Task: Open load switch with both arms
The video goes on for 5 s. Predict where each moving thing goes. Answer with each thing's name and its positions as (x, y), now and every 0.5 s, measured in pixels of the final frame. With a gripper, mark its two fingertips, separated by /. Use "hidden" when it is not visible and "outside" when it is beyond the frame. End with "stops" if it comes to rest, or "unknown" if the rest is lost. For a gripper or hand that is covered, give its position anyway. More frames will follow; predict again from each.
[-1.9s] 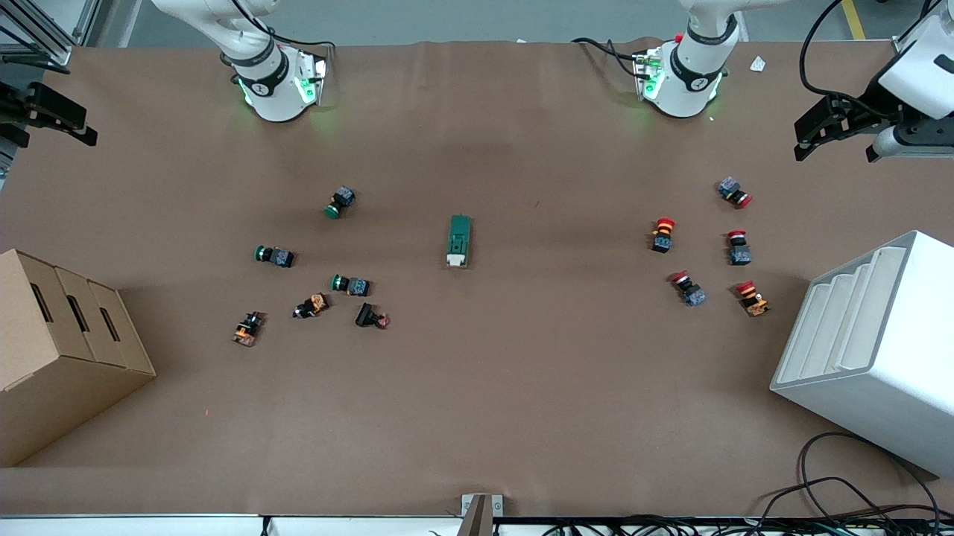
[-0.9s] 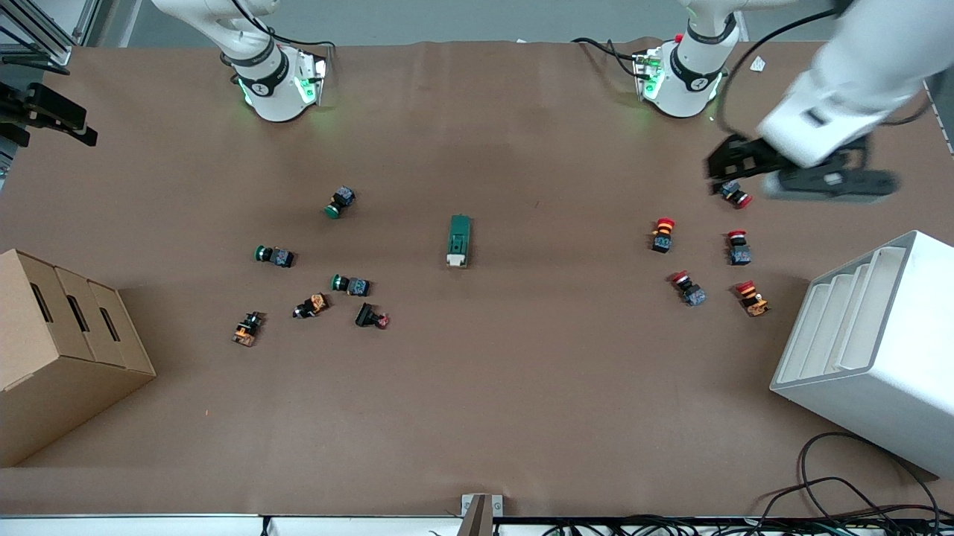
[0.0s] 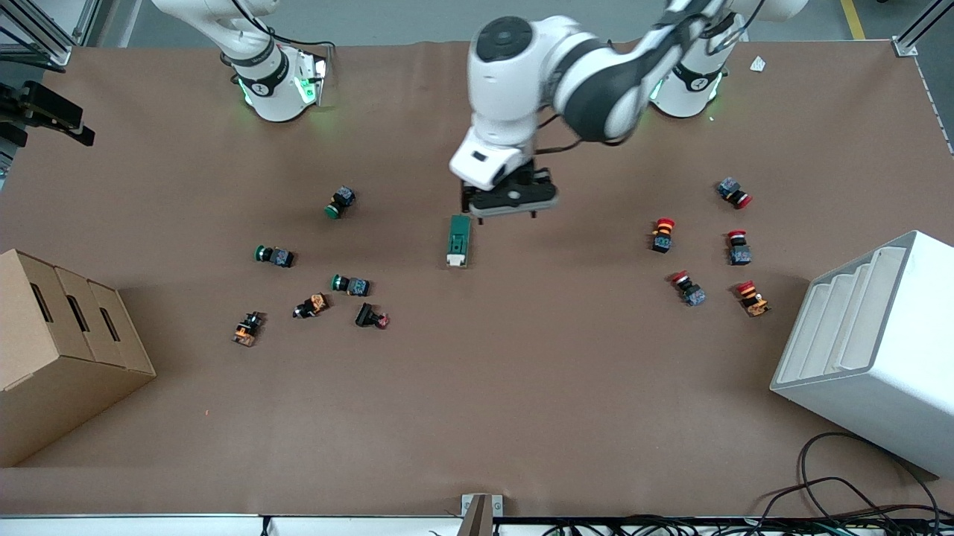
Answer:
robot's left gripper: (481, 221)/(529, 214) (437, 225)/(478, 215) (439, 222)/(476, 219) (441, 223)/(478, 224) (438, 218)/(474, 221) (444, 220)/(478, 224) stops
robot's right gripper: (28, 141)/(91, 140) (72, 203)/(127, 204) (126, 218)/(176, 230) (263, 223)/(301, 255) (357, 238)/(377, 278) (417, 251)/(425, 291) (442, 243)/(447, 281) (446, 225)/(452, 262) (451, 205)/(458, 242) (449, 199)/(457, 237) (449, 194)/(457, 231)

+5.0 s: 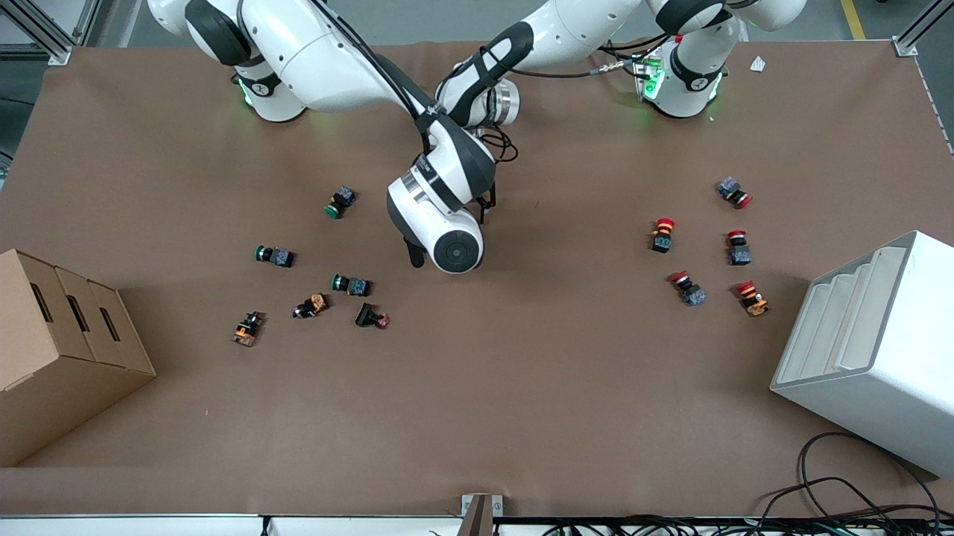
robot's left gripper: (445, 221)/(481, 224) (445, 221)/(481, 224) (445, 221)/(481, 224) (445, 221)/(481, 224) (445, 221)/(480, 224) (442, 223)/(479, 223) (437, 229)/(479, 221) (500, 276)/(547, 256) (624, 284)/(679, 264) (703, 247)/(764, 235) (774, 210)/(839, 209)
robot's right gripper: (449, 193)/(457, 231) (450, 187)/(459, 224) (449, 184)/(458, 220) (450, 184)/(458, 221) (445, 198)/(454, 236) (367, 249)/(395, 284) (218, 260)/(265, 276) (97, 251)/(151, 255) (56, 233)/(115, 237) (51, 232)/(112, 235) (81, 225)/(141, 225)

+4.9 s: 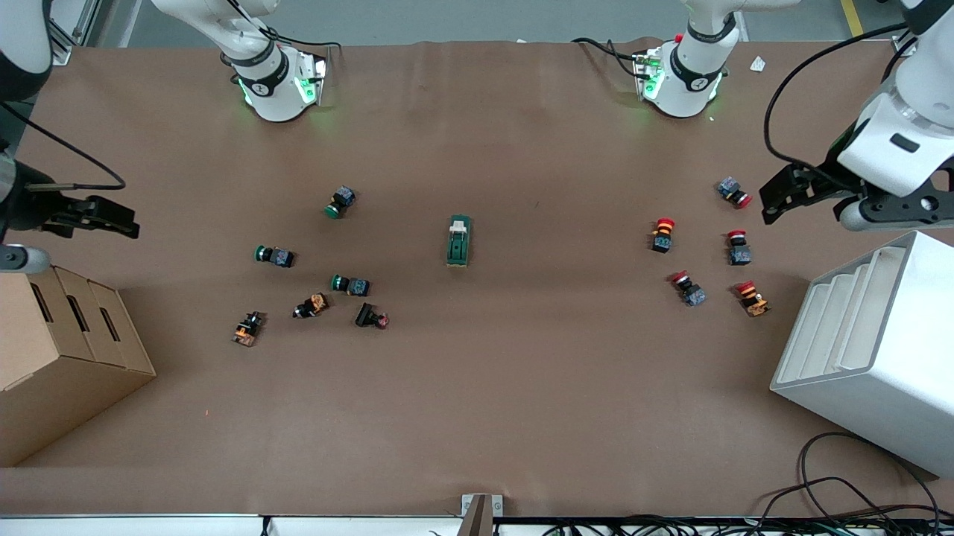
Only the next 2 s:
robot's left gripper: (770, 217)/(836, 214) (783, 182)/(847, 183) (783, 160)/(845, 160) (789, 162)/(854, 162) (789, 164)/(853, 166)
robot's right gripper: (74, 231)/(136, 231) (79, 219)/(140, 219) (57, 197)/(120, 199) (49, 163)/(112, 165) (37, 142)/(101, 144)

